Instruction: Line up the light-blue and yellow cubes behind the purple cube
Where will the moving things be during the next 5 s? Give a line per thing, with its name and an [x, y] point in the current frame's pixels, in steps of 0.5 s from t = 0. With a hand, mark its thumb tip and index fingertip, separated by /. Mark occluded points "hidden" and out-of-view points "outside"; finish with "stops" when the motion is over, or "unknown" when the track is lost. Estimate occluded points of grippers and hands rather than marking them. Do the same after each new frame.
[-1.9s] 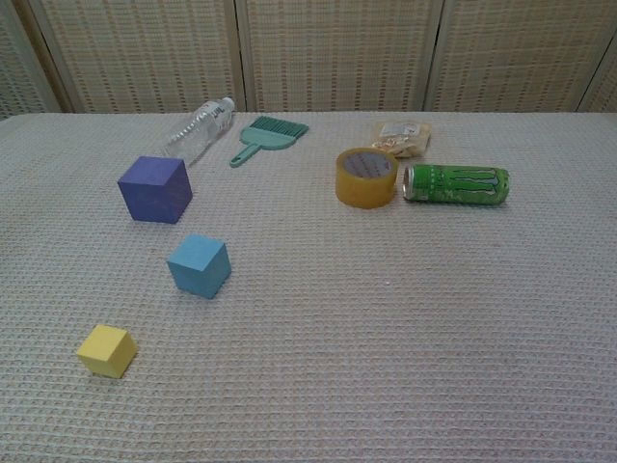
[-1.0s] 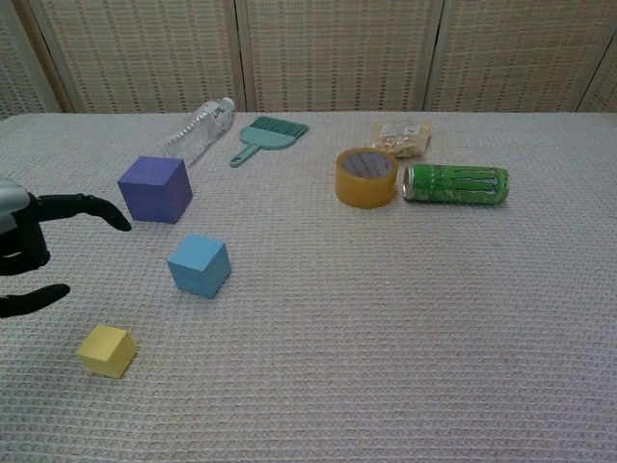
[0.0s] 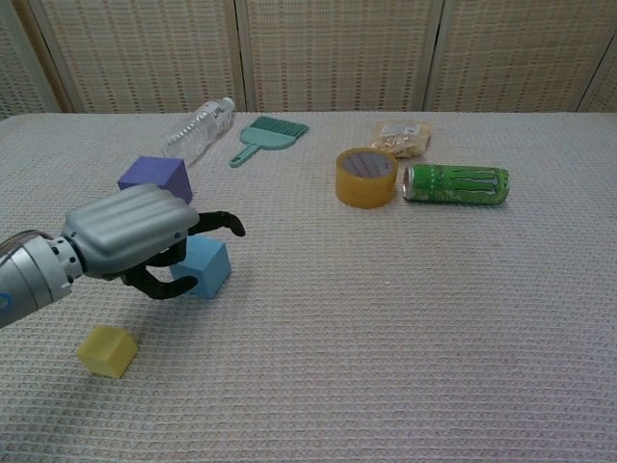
light-blue cube: [200, 265] [200, 265] [190, 269] [160, 236] [146, 219] [144, 222] [135, 222] [136, 223] [140, 225] stops
left robot hand: [197, 281]/[243, 234] [187, 283]/[233, 237] [173, 282]/[206, 246] [144, 250]/[174, 213] [131, 232]/[160, 196] [129, 234]/[157, 200] [120, 234]/[148, 200] [120, 233]/[150, 201] [120, 233]/[153, 200] [110, 246]/[143, 215] [99, 268]/[133, 239]

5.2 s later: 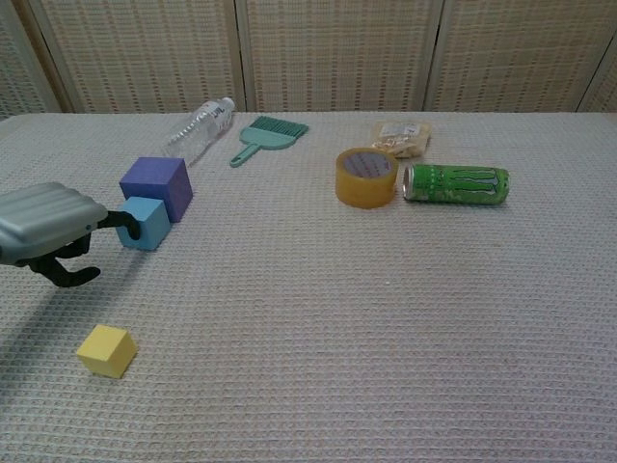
left robot hand: [99, 271]/[136, 238] [107, 281]/[146, 247] [111, 278]/[152, 238] [93, 287]/[137, 246] [71, 328]/[121, 281] [70, 365]/[117, 321] [77, 359]/[107, 329] [73, 340]/[103, 310] [70, 343]/[116, 296] [86, 382]/[139, 326] [98, 379]/[134, 340]

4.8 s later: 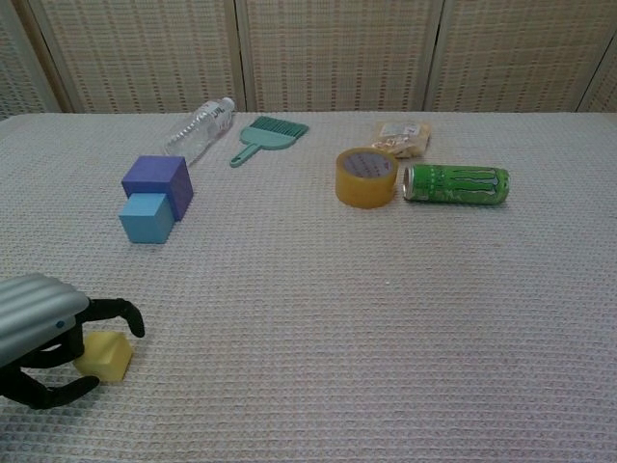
yellow cube: [103, 357] [100, 357] [92, 312] [117, 262] [137, 254] [145, 252] [137, 251] [140, 249] stops
left robot hand: [97, 380]/[140, 336] [99, 377]/[126, 345] [92, 331]/[117, 300] [118, 278]/[139, 254] [137, 268]/[157, 247] [145, 265]/[165, 246] [136, 264]/[156, 245] [135, 263]/[162, 239] [103, 308]/[147, 269] [94, 314]/[144, 263] [96, 309]/[144, 257]

